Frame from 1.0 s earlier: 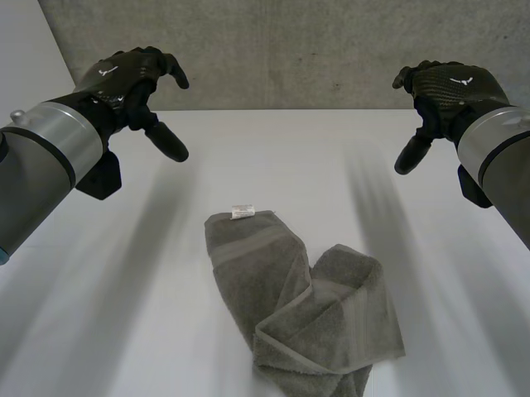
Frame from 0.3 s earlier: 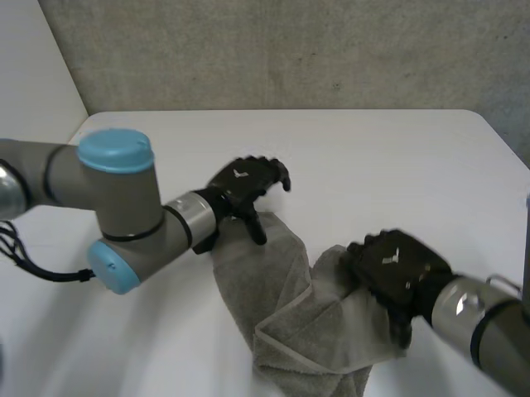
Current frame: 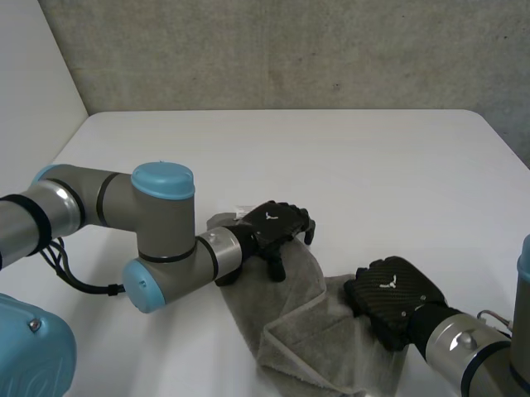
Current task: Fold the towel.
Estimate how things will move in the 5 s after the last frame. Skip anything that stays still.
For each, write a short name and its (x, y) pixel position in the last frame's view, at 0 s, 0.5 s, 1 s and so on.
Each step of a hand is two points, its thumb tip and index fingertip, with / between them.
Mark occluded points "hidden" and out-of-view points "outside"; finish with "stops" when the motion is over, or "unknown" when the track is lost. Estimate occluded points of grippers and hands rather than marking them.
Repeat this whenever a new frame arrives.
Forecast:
gray towel: (308, 318) (308, 309) (310, 311) (311, 314) (303, 302) (289, 234) (287, 193) (289, 239) (287, 237) (288, 235) (291, 235)
left robot hand: (279, 279)/(308, 242) (252, 194)/(267, 175) (268, 236)/(293, 204) (289, 276)/(312, 246) (268, 245)/(278, 228) (210, 174)/(217, 153) (179, 167)/(186, 144) (175, 257)/(188, 227) (154, 288)/(179, 237) (139, 296)/(165, 246) (129, 288)/(146, 256)
right robot hand: (391, 347)/(355, 313) (376, 204)/(360, 180) (387, 261)/(354, 200) (400, 355)/(349, 266) (403, 377)/(348, 286) (402, 264)/(366, 199) (401, 146)/(388, 124) (407, 248)/(384, 219) (420, 286)/(384, 226) (436, 294)/(401, 232) (456, 283)/(428, 237)

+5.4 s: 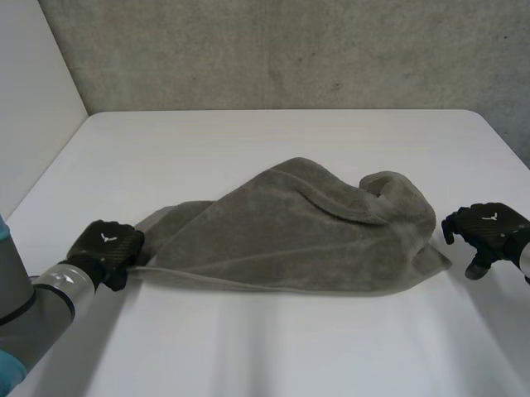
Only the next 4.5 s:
gray towel: (294, 234) (291, 235) (291, 235) (291, 234) (289, 234) (287, 234) (285, 235) (282, 235) (279, 236) (276, 236)
left robot hand: (121, 281)/(132, 264) (115, 272)/(124, 256) (116, 273)/(126, 258) stops
right robot hand: (471, 275)/(450, 241) (464, 278)/(441, 245) (443, 279)/(421, 245) (436, 272)/(419, 245) (429, 268)/(411, 243) (423, 268)/(405, 241) (418, 269)/(399, 239) (412, 270)/(393, 237) (404, 278)/(383, 239) (395, 285)/(373, 240)

